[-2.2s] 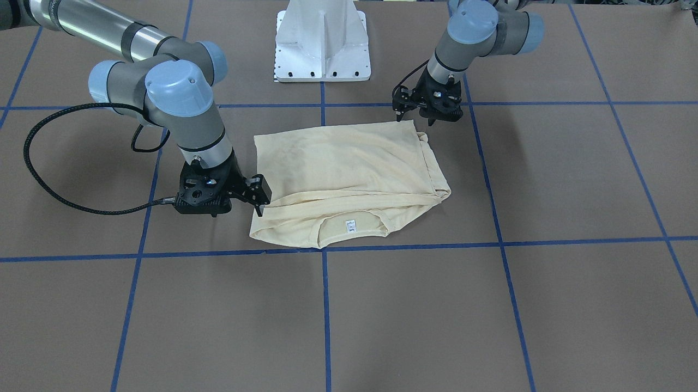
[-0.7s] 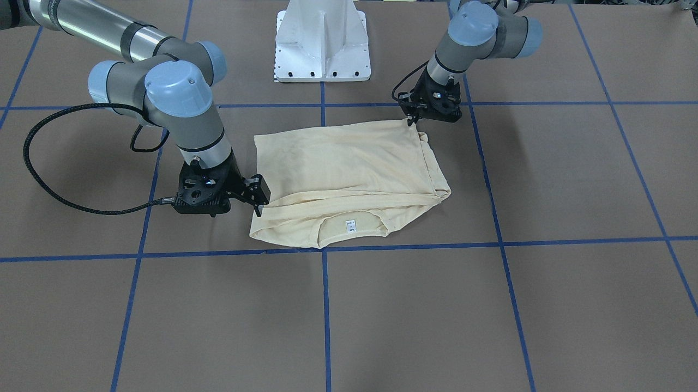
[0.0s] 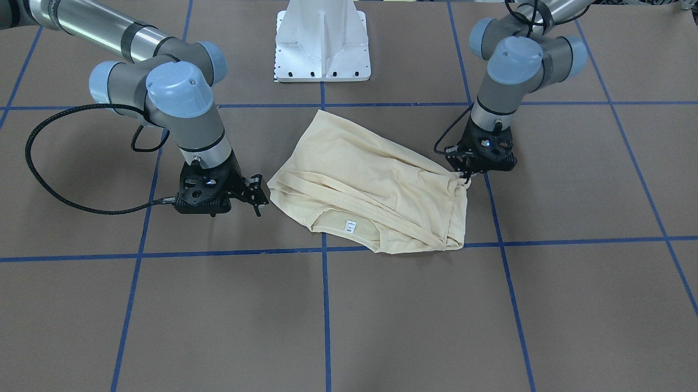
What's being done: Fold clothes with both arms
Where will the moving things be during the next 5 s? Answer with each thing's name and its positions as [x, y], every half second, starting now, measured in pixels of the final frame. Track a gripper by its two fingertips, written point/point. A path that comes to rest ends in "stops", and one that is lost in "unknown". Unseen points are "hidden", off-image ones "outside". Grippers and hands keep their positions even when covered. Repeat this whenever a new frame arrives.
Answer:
cream T-shirt: [371, 189] [386, 220] [411, 255] [422, 265] [422, 265] [422, 265] [422, 265] [422, 265] [422, 265] [416, 261] [396, 250]
robot's left gripper: [463, 180]/[462, 180] [476, 258]/[475, 258] [497, 320]/[497, 320] [558, 344]/[528, 335] [564, 313]/[515, 297] [543, 293]/[496, 279] [541, 290]/[495, 276] stops
robot's right gripper: [258, 214]/[216, 215] [258, 214]/[216, 214] [258, 214]/[216, 215] [262, 214]/[221, 214] [308, 215]/[268, 212] [349, 218]/[315, 211] [352, 221]/[331, 217] [356, 224]/[338, 220] [355, 224]/[339, 221] [356, 223]/[342, 221] [346, 219]/[345, 219]

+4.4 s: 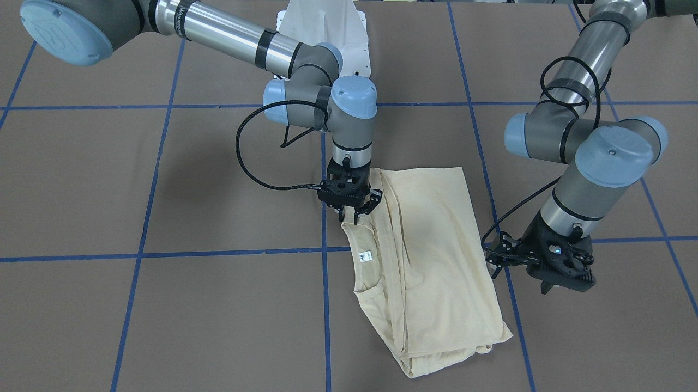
cream T-shirt: [422, 265] [402, 253] [382, 241] [357, 226] [338, 214] [332, 210] stops
robot's left gripper: [541, 290]/[495, 276] [541, 288]/[495, 274] [541, 285]/[495, 270] [534, 282]/[489, 268] stops
robot's right gripper: [356, 223]/[341, 221] [349, 221]/[348, 221] [325, 207]/[325, 207] [283, 173]/[282, 173] [264, 158]/[263, 158] [266, 157]/[244, 154] [314, 167]/[278, 162] [311, 164]/[296, 161] [314, 158]/[304, 157] [309, 158]/[301, 157] [282, 154]/[282, 154]

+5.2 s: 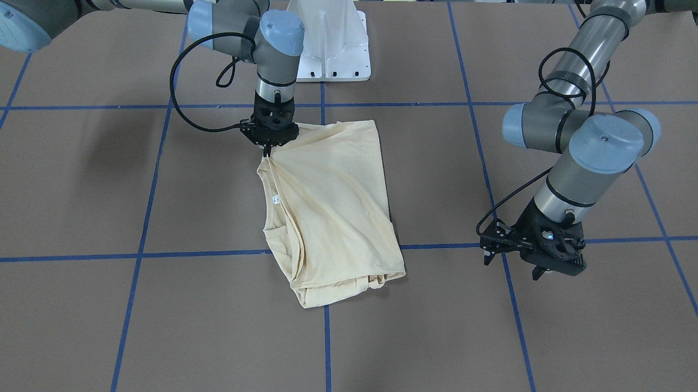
robot's left gripper: [532, 277]/[488, 262] [532, 276]/[488, 262] [532, 276]/[488, 262] [534, 271]/[489, 257] [531, 265]/[488, 250] [529, 264]/[486, 249] [529, 264]/[486, 249] [514, 255]/[472, 242] [448, 188]/[411, 179] [400, 139]/[367, 135] [383, 128]/[362, 127]
robot's right gripper: [270, 155]/[270, 155] [273, 157]/[255, 156] [298, 167]/[259, 167] [311, 208]/[272, 208] [309, 222]/[270, 224] [293, 230]/[257, 234] [258, 242]/[221, 248] [240, 229]/[197, 236] [244, 186]/[200, 189] [251, 161]/[210, 164] [251, 157]/[211, 160]

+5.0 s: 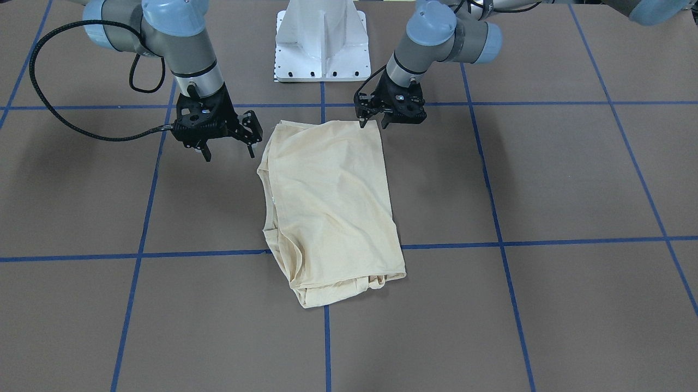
robot's right gripper: [252, 157]/[211, 160] [253, 156]/[212, 160] [254, 156]/[213, 160] [254, 156]/[214, 159] [254, 156]/[213, 159] [255, 155]/[215, 159] [268, 148]/[229, 150] [284, 147]/[251, 145] [285, 159]/[260, 155] [282, 161]/[261, 159] [272, 160]/[271, 160]

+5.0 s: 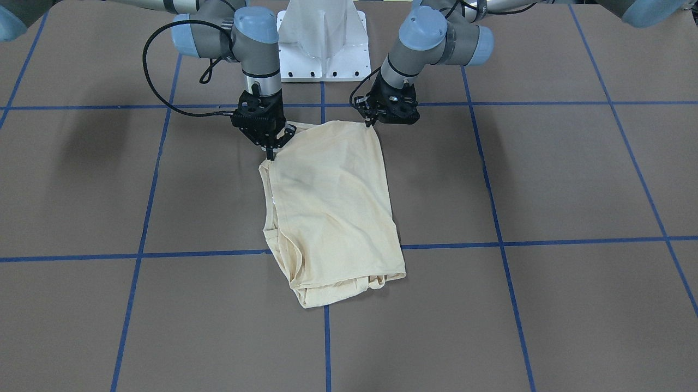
cream T-shirt: [330, 210] [331, 210] [326, 188] [319, 164] [314, 147] [316, 158] [315, 171] [315, 180] [317, 186] stops
robot's left gripper: [369, 126]/[369, 126] [367, 122]/[366, 122] [356, 93]/[355, 93] [354, 50]/[353, 50] [360, 65]/[359, 65] [361, 96]/[360, 96] [367, 128]/[366, 128] [377, 168]/[376, 168] [380, 195]/[379, 195] [396, 204]/[372, 203] [438, 201]/[398, 193]
robot's right gripper: [272, 160]/[271, 160] [275, 153]/[275, 153] [269, 120]/[269, 120] [263, 86]/[263, 86] [264, 97]/[264, 97] [266, 128]/[265, 128] [265, 150]/[264, 150] [261, 174]/[261, 174] [262, 190]/[262, 190] [277, 200]/[256, 198] [312, 177]/[272, 173]

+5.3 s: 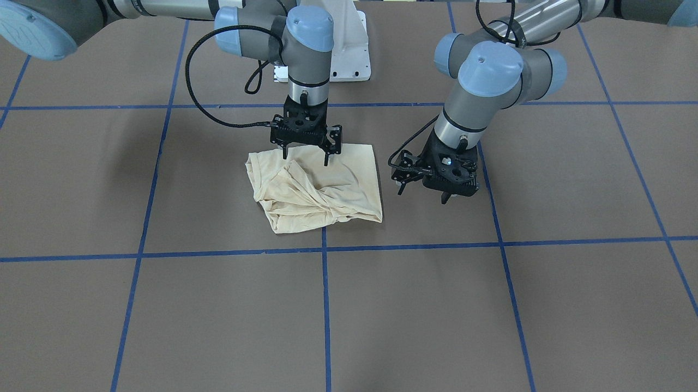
robot's left gripper: [441, 201]/[401, 193] [442, 201]/[402, 193] [442, 201]/[402, 193] [442, 201]/[402, 193] [442, 201]/[402, 193] [459, 188]/[418, 179] [516, 172]/[471, 161] [633, 169]/[582, 157] outside/[681, 142] outside outside
robot's right gripper: [324, 165]/[286, 159] [328, 175]/[296, 168] [307, 197]/[292, 194] [286, 240]/[276, 239] [287, 247]/[245, 249] [245, 238]/[200, 241] [162, 208]/[112, 214] [41, 173]/outside outside outside outside

